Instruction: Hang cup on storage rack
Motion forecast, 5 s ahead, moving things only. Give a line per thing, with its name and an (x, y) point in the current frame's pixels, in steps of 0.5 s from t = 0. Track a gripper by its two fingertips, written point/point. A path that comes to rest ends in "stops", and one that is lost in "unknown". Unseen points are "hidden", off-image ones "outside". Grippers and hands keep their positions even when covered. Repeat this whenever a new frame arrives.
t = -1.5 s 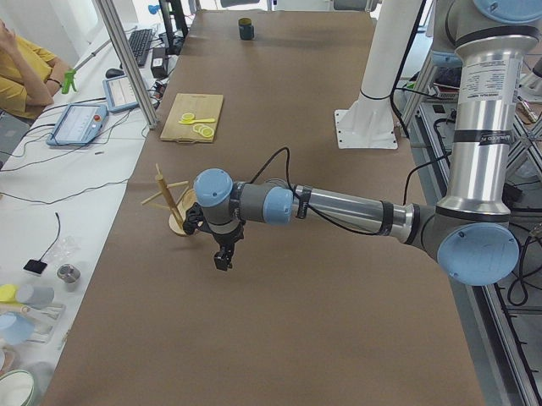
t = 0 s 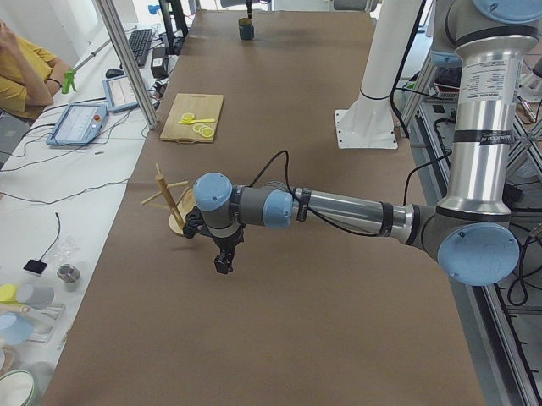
dark teal cup with yellow inside: (246, 29) (246, 29) (246, 29) (246, 29) (242, 30) (250, 54) (257, 79) (265, 103) (266, 110) (267, 115) (268, 121)
robot's left gripper: (229, 269)/(240, 243) (229, 270)/(240, 243) (229, 269)/(240, 243) (229, 269)/(240, 242) (229, 267)/(240, 241) (228, 266)/(239, 239) (225, 265)/(237, 239) (222, 264)/(235, 239) (223, 264)/(235, 238) (222, 260)/(235, 234) (221, 228)/(230, 203)
robot's right gripper: (248, 17)/(247, 10) (247, 21)/(246, 13) (244, 23)/(244, 16) (245, 23)/(245, 21) (239, 21)/(239, 21) (237, 36)/(237, 36) (250, 67)/(250, 66) (265, 95)/(266, 94) (273, 105)/(274, 103) (271, 107)/(275, 103) (262, 88)/(266, 85)

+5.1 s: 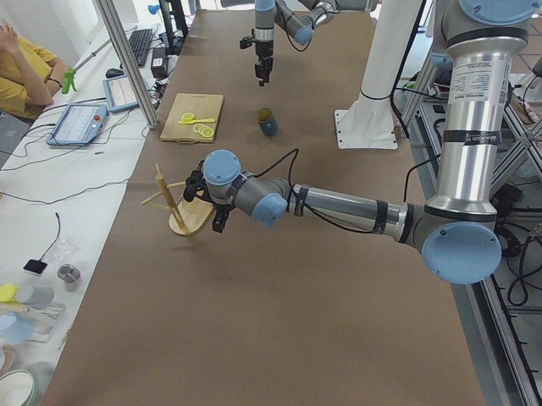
dark teal cup with yellow inside: (268, 122) (270, 122) (270, 122) (270, 122) (270, 122) (270, 122) (267, 120) (255, 120) (235, 123) (208, 131) (181, 140)
robot's left gripper: (222, 223)/(231, 198) (237, 184)/(245, 165) (249, 145)/(261, 130) (262, 138)/(277, 127) (270, 136)/(284, 127) (271, 134)/(283, 126) (274, 128)/(277, 126) (268, 130)/(271, 127) (246, 127)/(246, 122) (211, 130)/(209, 126) (186, 137)/(182, 135)
robot's right gripper: (261, 85)/(265, 81) (255, 64)/(259, 60) (253, 45)/(256, 41) (255, 35)/(258, 28) (255, 34)/(257, 27) (254, 34)/(257, 28) (254, 33)/(256, 27) stops

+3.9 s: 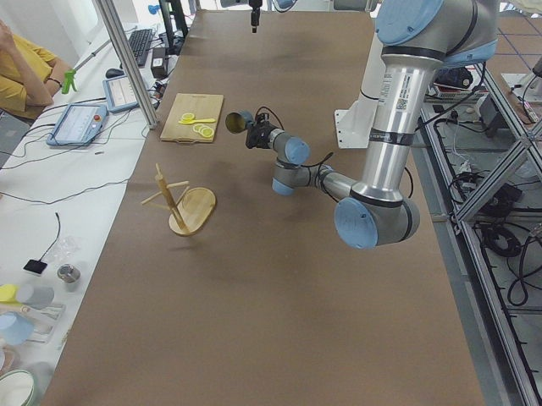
dark teal cup with yellow inside: (239, 122) (212, 130) (185, 139) (162, 148) (159, 159) (157, 170) (153, 181) stops
robot's left gripper: (250, 127)/(251, 122) (215, 129)/(213, 125) (190, 137)/(186, 134) (171, 143)/(167, 141) (169, 153)/(165, 152) (174, 167)/(169, 166) (187, 164)/(168, 159) (210, 171)/(193, 160) (219, 199)/(213, 175) (203, 230)/(208, 202) (182, 278)/(194, 253)
robot's right gripper: (253, 32)/(255, 26) (252, 32)/(254, 25) (252, 32)/(254, 25) (251, 32)/(253, 25) (251, 31)/(253, 25) (251, 31)/(253, 24) (251, 31)/(253, 24) (251, 31)/(253, 24) (251, 30)/(253, 23) (248, 25)/(250, 17) (252, 17)/(253, 8)

